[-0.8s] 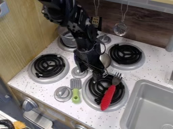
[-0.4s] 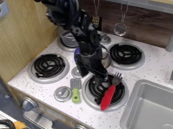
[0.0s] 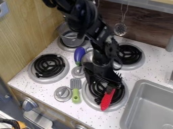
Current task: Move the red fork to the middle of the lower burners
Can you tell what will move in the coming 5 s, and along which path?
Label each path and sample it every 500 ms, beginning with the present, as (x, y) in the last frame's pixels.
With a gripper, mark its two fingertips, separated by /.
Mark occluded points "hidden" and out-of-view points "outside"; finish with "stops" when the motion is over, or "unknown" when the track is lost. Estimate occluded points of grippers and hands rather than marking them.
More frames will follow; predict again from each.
red-handled fork: (110, 91) (110, 91) (110, 91) (109, 91) (108, 90) (107, 91) (100, 76) (89, 66) (85, 66) (85, 67) (85, 68)
black robot gripper: (91, 85)/(108, 93) (93, 87)/(112, 95) (96, 89)/(115, 97) (99, 91)/(116, 98) (101, 90)/(113, 95) (104, 90)/(113, 94) (98, 75)/(105, 80) (87, 65)/(93, 69) (84, 64)/(89, 68) (83, 65)/(89, 69) (81, 63)/(90, 69)

